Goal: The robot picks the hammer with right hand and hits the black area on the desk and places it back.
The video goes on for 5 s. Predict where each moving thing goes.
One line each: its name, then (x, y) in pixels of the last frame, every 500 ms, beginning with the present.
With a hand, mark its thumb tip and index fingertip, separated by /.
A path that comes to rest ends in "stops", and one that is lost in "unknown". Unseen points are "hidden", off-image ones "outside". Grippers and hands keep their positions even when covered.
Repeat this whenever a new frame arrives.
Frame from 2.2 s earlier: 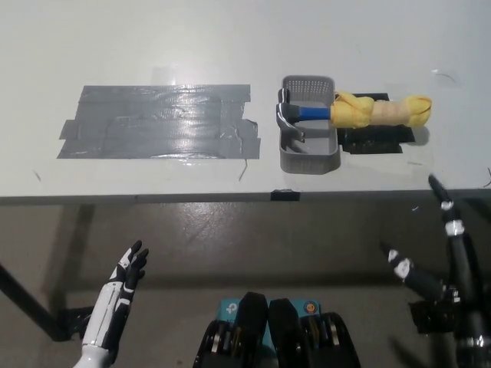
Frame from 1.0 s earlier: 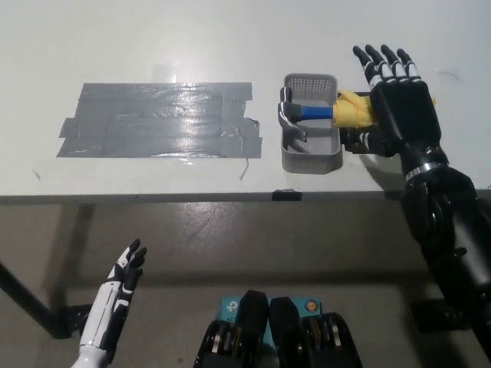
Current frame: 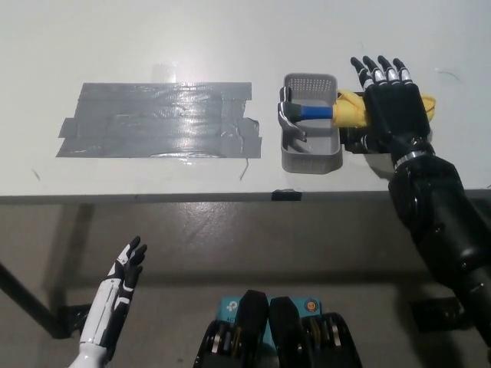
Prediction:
claw hammer with yellow-wrapped blue handle: (356, 113) (356, 113) (356, 116) (354, 93) (373, 79) (413, 98) (446, 105) (450, 66) (440, 42) (439, 71) (446, 56)
left robot hand: (140, 267)/(146, 245) (140, 264)/(146, 243) (141, 262)/(146, 241) (141, 257)/(145, 236) (140, 256)/(146, 235) (140, 257)/(146, 236) (140, 258)/(146, 238) (139, 255)/(144, 234) (136, 248)/(142, 228) stops
right robot hand: (361, 140)/(353, 59) (360, 140)/(353, 72) (361, 138)/(358, 92) (359, 121)/(351, 67) (373, 109)/(373, 45) (415, 127)/(416, 74) (455, 135)/(457, 91) (466, 98)/(468, 53) (459, 78)/(452, 25) (465, 107)/(446, 54) (472, 92)/(458, 40)

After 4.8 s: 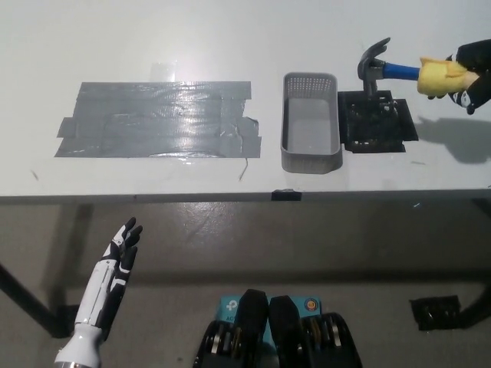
claw hammer with yellow-wrapped blue handle: (439, 77) (456, 25) (467, 32) (442, 128) (441, 118) (423, 110) (420, 132) (419, 143) stops
left robot hand: (135, 247)/(141, 227) (134, 245)/(140, 225) (135, 241)/(140, 221) (134, 238)/(140, 218) (132, 237)/(138, 217) (132, 237)/(138, 217) (131, 235)/(137, 215) (131, 232)/(137, 211) (133, 228)/(138, 208) (138, 230)/(143, 210) (147, 247)/(153, 227)
right robot hand: (469, 111)/(447, 60) (477, 64)/(474, 11) outside (464, 162)/(449, 120) (459, 146)/(447, 106) (423, 129)/(406, 90) (413, 115)/(395, 70) outside (416, 144)/(417, 31) (371, 249)/(394, 147) (335, 312)/(361, 228)

